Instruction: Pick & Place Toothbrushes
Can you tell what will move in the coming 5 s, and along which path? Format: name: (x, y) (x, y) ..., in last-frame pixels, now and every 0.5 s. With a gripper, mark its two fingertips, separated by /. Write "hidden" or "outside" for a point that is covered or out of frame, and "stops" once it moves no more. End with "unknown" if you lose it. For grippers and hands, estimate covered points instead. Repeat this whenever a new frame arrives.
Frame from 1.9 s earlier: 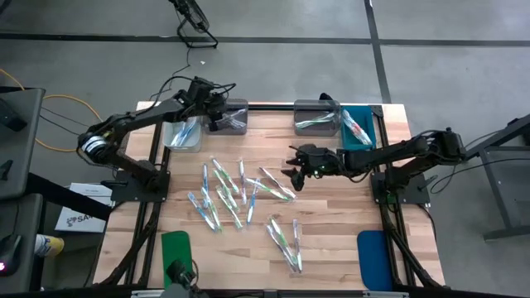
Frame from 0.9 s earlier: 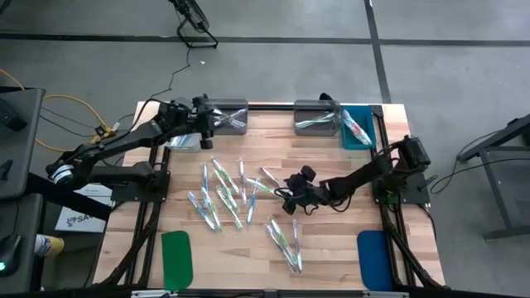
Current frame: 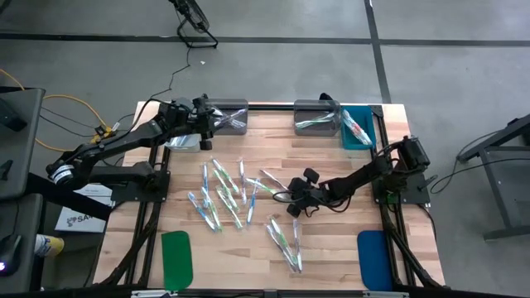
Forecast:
wrapped purple toothbrush: (278, 184) (276, 179) (272, 162) (266, 157) (260, 152) (255, 146) (251, 137) (247, 129) (242, 123) (237, 120) (232, 116)
robot's left gripper: (221, 116)/(223, 125) (222, 116)/(223, 125) (234, 122)/(232, 130) (245, 137)/(242, 142) (252, 139)/(248, 143) (253, 138)/(250, 140) (251, 139)/(250, 140) (240, 126)/(240, 126) (221, 108)/(221, 109) (209, 112)/(209, 113) (213, 117)/(213, 118)
robot's right gripper: (286, 190)/(287, 189) (285, 186)/(285, 186) (279, 172)/(279, 171) (274, 160)/(274, 160) (270, 158)/(270, 158) (269, 162)/(269, 162) (268, 162)/(269, 161) (273, 160)/(275, 156) (276, 159)/(279, 155) stops

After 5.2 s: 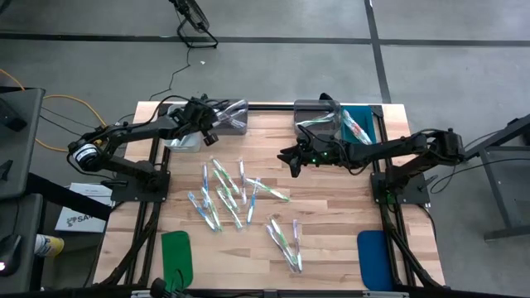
robot's left gripper: (212, 119)/(212, 120) (211, 119)/(213, 122) (211, 118)/(213, 121) (214, 114)/(216, 117) (211, 110)/(215, 120) (217, 112)/(219, 115) (223, 116)/(223, 117) (225, 119)/(225, 119) (225, 126)/(225, 126) (228, 133)/(228, 133) (227, 132)/(227, 132)
robot's right gripper: (277, 156)/(280, 152) (277, 158)/(280, 153) (277, 159)/(279, 154) (277, 158)/(279, 154) (277, 159)/(280, 155) (277, 160)/(280, 156) (281, 183)/(281, 177) (280, 199)/(281, 192) (277, 204)/(278, 195) (277, 204)/(279, 193) (275, 202)/(277, 191)

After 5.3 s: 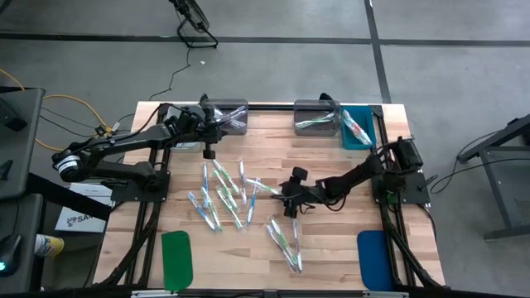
wrapped green toothbrush: (268, 190) (268, 189) (272, 179) (300, 142) (316, 119) stops
robot's right gripper: (276, 197)/(279, 187) (278, 198)/(280, 191) (281, 190)/(281, 189) (312, 153)/(313, 152) (331, 130)/(332, 129) (330, 122)/(331, 121) (327, 123)/(328, 122) (328, 121)/(330, 116) (321, 123)/(327, 117) (315, 137)/(318, 136) (307, 174)/(307, 174)

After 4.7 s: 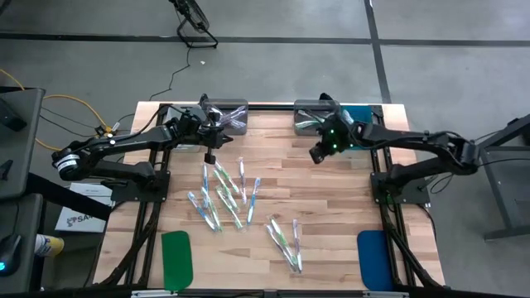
wrapped purple toothbrush: (297, 246) (297, 246) (297, 246) (297, 246) (297, 246) (297, 246) (297, 246) (298, 245) (299, 244) (301, 234) (291, 197)
robot's left gripper: (233, 139)/(233, 139) (232, 139)/(232, 139) (232, 139)/(232, 139) (234, 143)/(234, 143) (234, 147)/(234, 147) (234, 155)/(234, 155) stops
robot's right gripper: (310, 151)/(311, 150) (307, 188)/(308, 188) (304, 216)/(308, 213) (292, 228)/(296, 225) (290, 234)/(296, 232) (285, 240)/(291, 239) (296, 232)/(302, 231) (292, 233)/(298, 231) (293, 231)/(298, 230) (298, 223)/(298, 223) (295, 173)/(295, 173)

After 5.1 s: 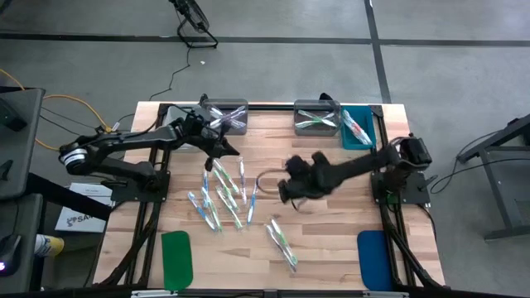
wrapped purple toothbrush: (288, 189) (274, 140) (267, 137) (261, 133) (255, 131) (255, 132) (255, 131) (254, 130) (244, 119) (236, 111) (233, 114)
robot's left gripper: (239, 153)/(239, 153) (246, 148)/(246, 148) (247, 134)/(247, 139) (252, 131)/(253, 145) (253, 127)/(254, 141) (253, 128)/(254, 140) (254, 131)/(255, 136) (254, 133)/(254, 135) (237, 116)/(238, 118) (222, 108)/(223, 110) (220, 113)/(220, 115)
robot's right gripper: (295, 165)/(295, 165) (273, 135)/(273, 135) (260, 127)/(260, 127) (253, 127)/(253, 127) (253, 127)/(253, 127) (253, 131)/(253, 131) (252, 131)/(252, 131) (253, 131)/(253, 128) (263, 127)/(263, 116) (265, 130)/(266, 120) (265, 130)/(266, 120)

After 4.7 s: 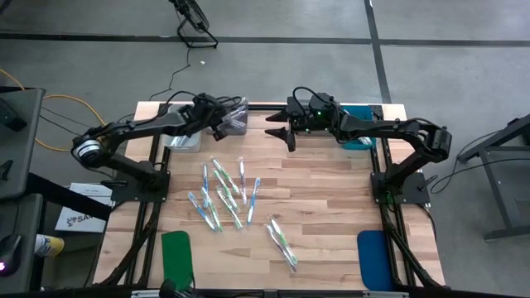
wrapped purple toothbrush: (234, 111) (232, 115) (229, 117) stops
robot's left gripper: (220, 111)/(221, 112) (218, 115)/(218, 117) (213, 117)/(215, 121) (215, 111)/(218, 119) (229, 110)/(230, 119) (237, 118)/(237, 127) (221, 134)/(222, 143) (223, 143)/(223, 152) (222, 160)/(218, 168) (231, 171)/(225, 178) (235, 175)/(229, 181)
robot's right gripper: (265, 130)/(266, 120) (265, 131)/(266, 121) (265, 134)/(266, 124) (268, 142)/(269, 133) (279, 168)/(282, 160) (281, 184)/(285, 175) (291, 180)/(297, 171) (293, 191)/(298, 182) stops

